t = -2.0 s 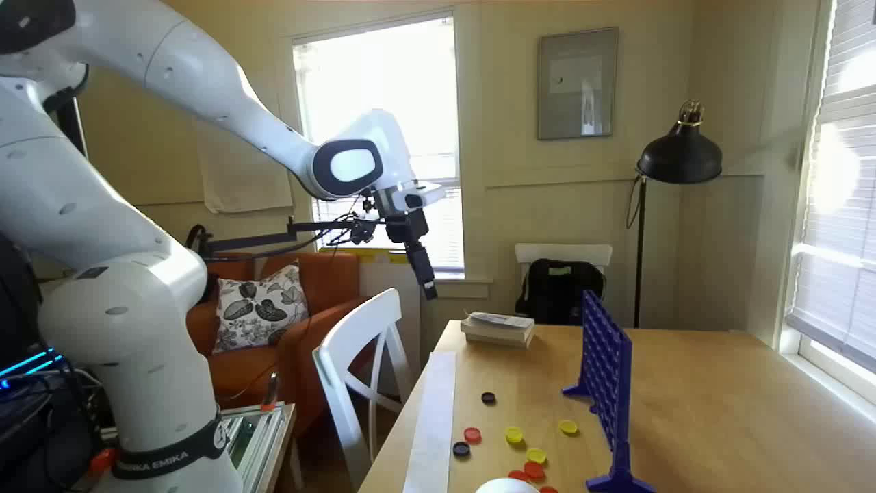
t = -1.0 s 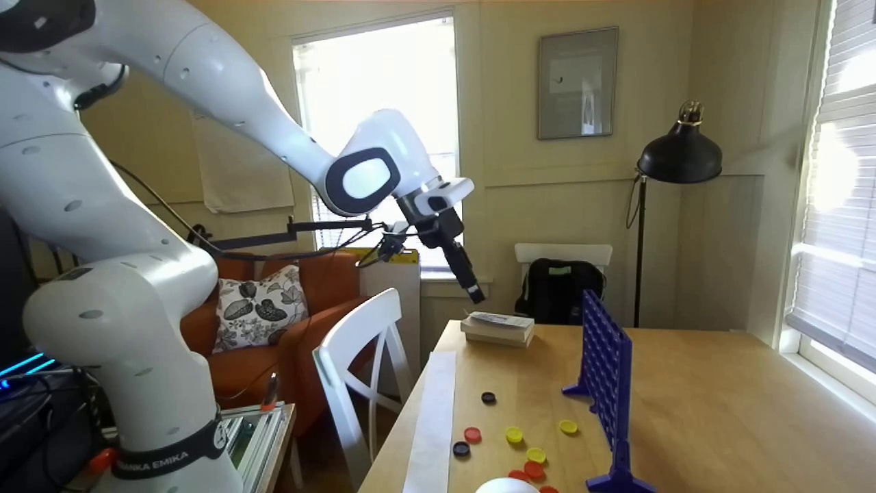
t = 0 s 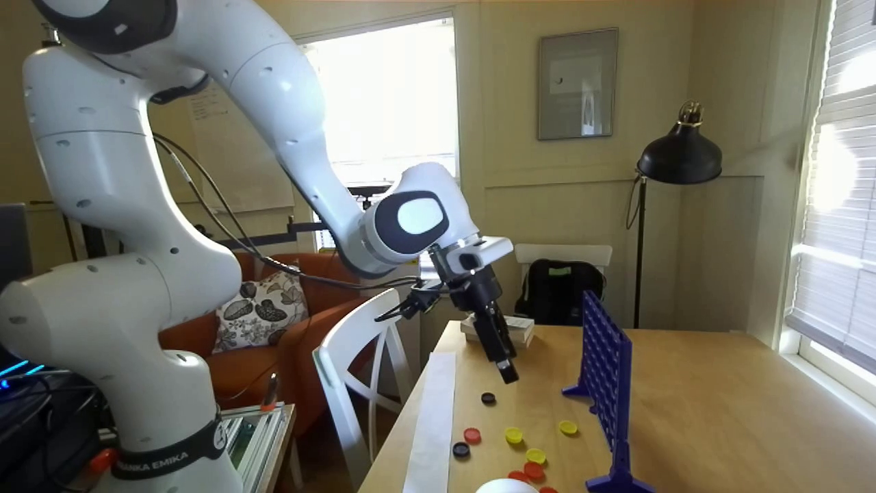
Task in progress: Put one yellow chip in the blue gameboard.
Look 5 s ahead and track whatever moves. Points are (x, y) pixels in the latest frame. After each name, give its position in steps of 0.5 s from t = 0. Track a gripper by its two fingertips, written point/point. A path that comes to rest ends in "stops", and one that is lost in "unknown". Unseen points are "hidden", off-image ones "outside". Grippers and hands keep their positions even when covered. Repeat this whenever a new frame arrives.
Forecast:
gripper: (514, 378)/(513, 357) (514, 401)/(511, 380) (513, 404)/(511, 383) (502, 430)/(501, 403) (511, 446)/(508, 412) (529, 458)/(519, 422) (543, 461)/(525, 427) (556, 462)/(533, 430) (560, 465)/(535, 433) (559, 470)/(535, 438) (555, 469)/(537, 446)

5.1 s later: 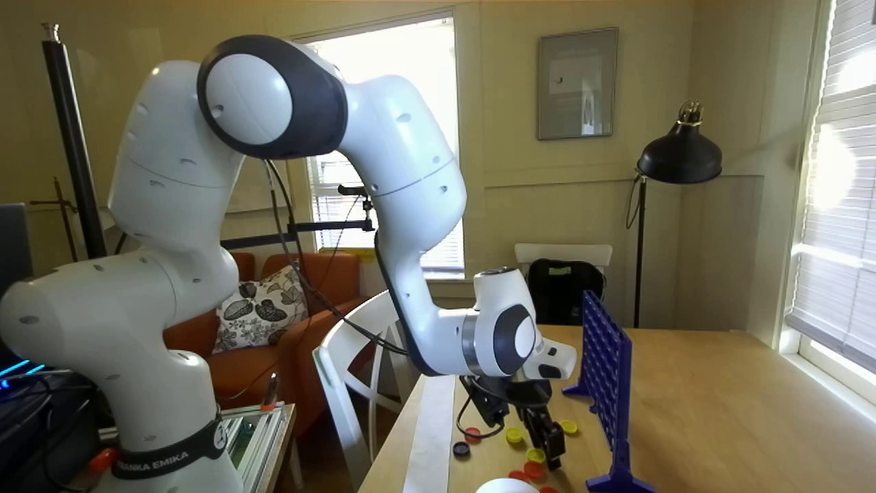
yellow chip: (537, 456) (539, 460) (539, 461) (539, 461) (539, 461) (539, 461) hidden hidden hidden (553, 468) (553, 468)
gripper: (555, 466)/(540, 448) (558, 465)/(548, 453) (567, 479)/(544, 451) (564, 477)/(540, 449) (563, 478)/(537, 449) (562, 479)/(536, 450) (558, 481)/(535, 456) (557, 485)/(547, 474) (556, 485)/(552, 481) (563, 479)/(547, 464) (567, 473)/(540, 447)

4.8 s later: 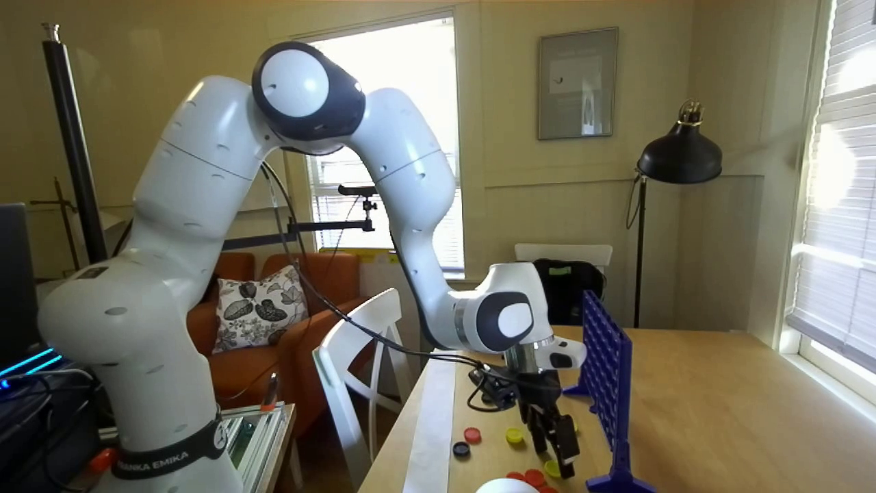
yellow chip: (553, 468) (553, 468) (553, 468) (554, 468) (555, 468) (556, 468) (556, 467) (541, 447) (524, 428) (513, 419) (509, 419)
gripper: (567, 474)/(543, 452) (566, 475)/(540, 447) (566, 479)/(542, 448) (567, 476)/(549, 453) (567, 475)/(552, 455) (566, 472)/(556, 459) (567, 471)/(557, 458) (555, 451)/(545, 440) (533, 430)/(524, 420) (520, 420)/(512, 411) (518, 420)/(509, 411)

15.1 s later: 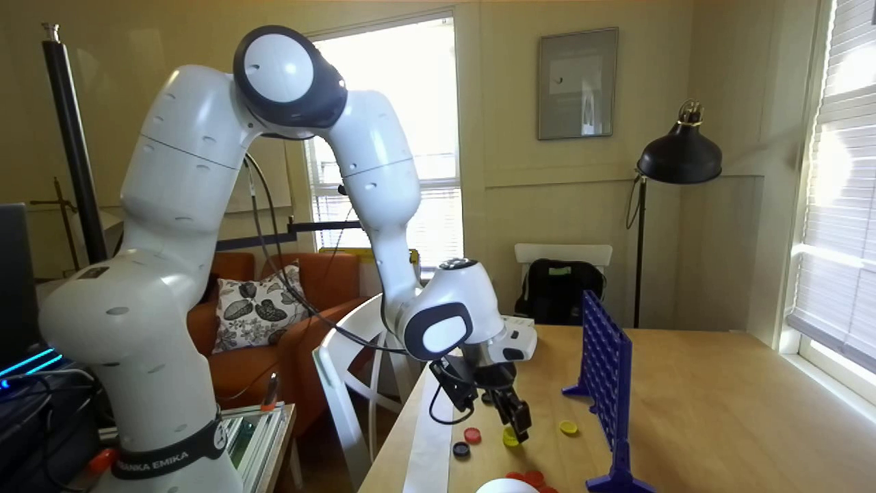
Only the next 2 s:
gripper: (523, 437)/(509, 422) (528, 434)/(504, 408) (534, 418)/(511, 393) (531, 409)/(513, 383) (515, 404)/(502, 379)

